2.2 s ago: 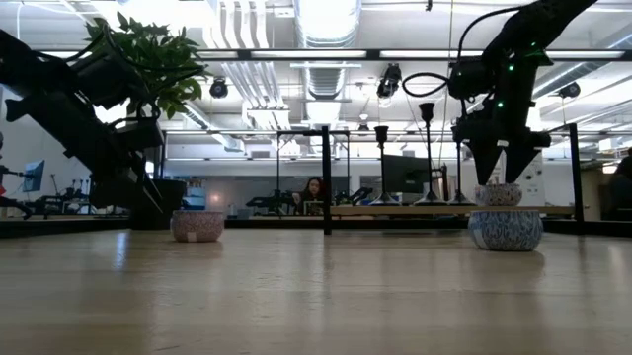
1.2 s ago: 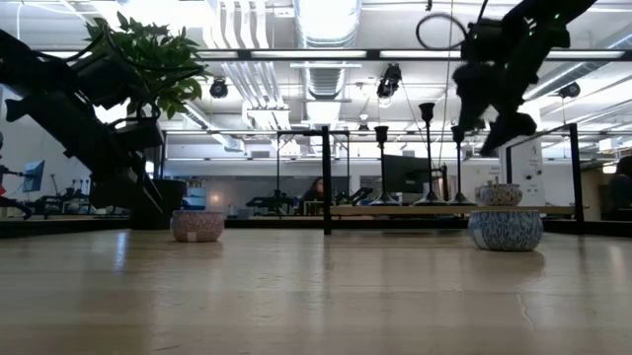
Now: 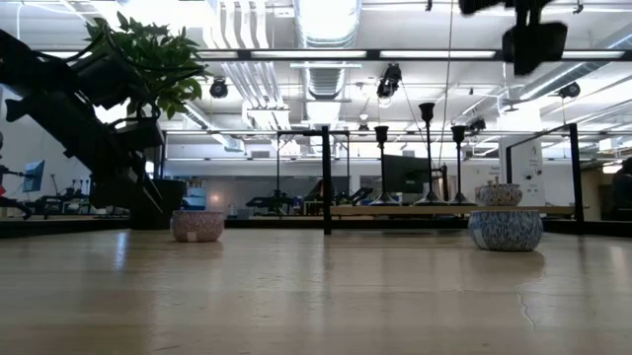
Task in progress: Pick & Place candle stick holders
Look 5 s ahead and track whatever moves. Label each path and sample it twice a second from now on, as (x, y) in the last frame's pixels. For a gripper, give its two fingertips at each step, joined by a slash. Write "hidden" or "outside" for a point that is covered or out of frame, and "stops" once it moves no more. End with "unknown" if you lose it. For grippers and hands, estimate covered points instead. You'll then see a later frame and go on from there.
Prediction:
blue speckled candle holder: (506, 231) (506, 231) (506, 231) (506, 231) (506, 231) (506, 231) (506, 231) (505, 230) (503, 230) (501, 229) (494, 224)
robot's right gripper: (520, 14)/(519, 74) (507, 119)/(501, 156) (476, 167)/(465, 176) (494, 178)/(478, 187) (512, 212)/(497, 217) (516, 233)/(501, 237) (507, 243)/(496, 244) (504, 247)/(496, 246) (502, 247)/(499, 247) (495, 245)/(503, 247) (486, 242)/(501, 245)

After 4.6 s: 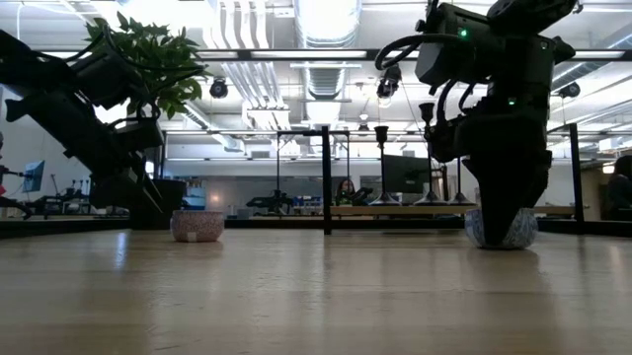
blue speckled candle holder: (501, 229) (493, 223) (472, 193) (451, 170) (446, 170) (442, 175) (442, 185) (445, 187) (446, 190) stops
robot's right gripper: (494, 245)/(503, 247) (479, 238)/(495, 242) (455, 206)/(479, 213) (432, 175)/(458, 186) (430, 176)/(457, 185) (421, 185)/(444, 188) (428, 193)/(454, 194) (433, 195)/(461, 195) (432, 199)/(459, 200) (430, 201)/(457, 202) (434, 205)/(461, 205)

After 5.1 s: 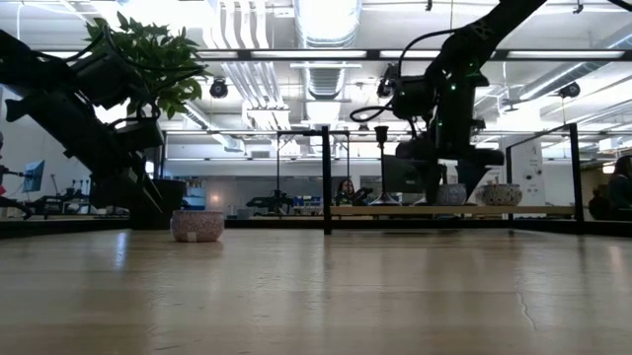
robot's right gripper: (432, 204)/(459, 205) (427, 204)/(457, 205) (419, 197)/(451, 199) (433, 171)/(467, 173) (425, 65)/(454, 88) outside/(412, 6) (368, 36)/(374, 55) (450, 83)/(450, 83) (518, 86)/(518, 86) (529, 97)/(529, 97) (524, 101)/(524, 101)

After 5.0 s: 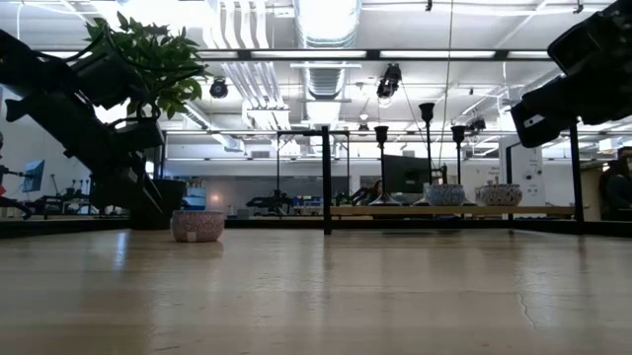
pink speckled candle holder: (197, 226) (197, 226) (197, 226) (197, 226) (199, 226) (205, 226) (211, 227) (236, 227) (288, 228) (329, 228) (350, 228)
robot's left gripper: (159, 202)/(159, 215) (161, 201)/(160, 214) (164, 207)/(165, 213) (149, 223)/(141, 217) (150, 237)/(136, 228) (171, 234)/(151, 235) (191, 232)/(165, 234) (226, 234)/(200, 236) (278, 223)/(261, 223) (314, 231)/(302, 232) (335, 224)/(326, 224)
robot's right gripper: (524, 101)/(524, 101) (496, 113)/(496, 113) stops

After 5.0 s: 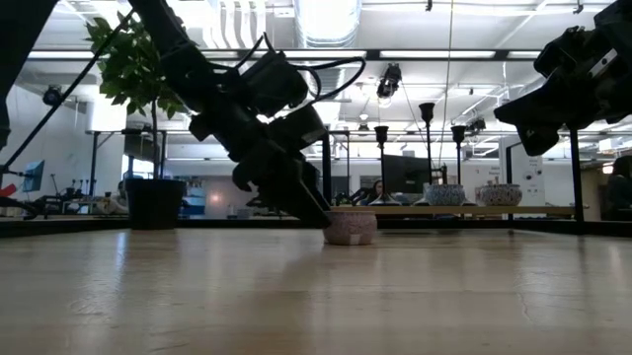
pink speckled candle holder: (350, 228) (390, 228) (399, 228) stops
robot's left gripper: (335, 224)/(326, 224) (371, 223)/(366, 224) (361, 168)/(359, 162) (298, 94)/(297, 90) (239, 132)/(239, 132) (225, 129)/(225, 129) (209, 137)/(209, 137) (208, 145)/(207, 144) (203, 157)/(202, 156) (202, 160)/(201, 160) (201, 163)/(200, 162)
robot's right gripper: (494, 116)/(494, 116) (494, 116)/(494, 116) (495, 117)/(495, 117) (485, 61)/(484, 61) (472, 59)/(470, 63) (435, 94)/(430, 110) (397, 130)/(393, 139) (392, 177)/(387, 181) (390, 183)/(390, 189) (400, 215)/(396, 215) (408, 247)/(403, 243)

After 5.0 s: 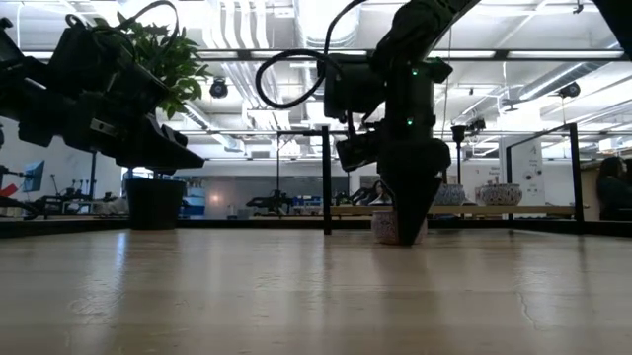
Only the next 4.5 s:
pink speckled candle holder: (399, 228) (398, 227) (395, 223) (387, 204) (379, 185) (382, 171) (382, 175) (383, 173) (385, 173) (384, 179)
robot's right gripper: (408, 247)/(403, 243) (392, 240)/(392, 237) (388, 239)/(395, 238) (387, 235)/(401, 236) (362, 194)/(381, 201) (368, 177)/(383, 184) (370, 179)/(385, 186) (368, 176)/(381, 183) (374, 177)/(387, 184) (375, 187)/(387, 193)

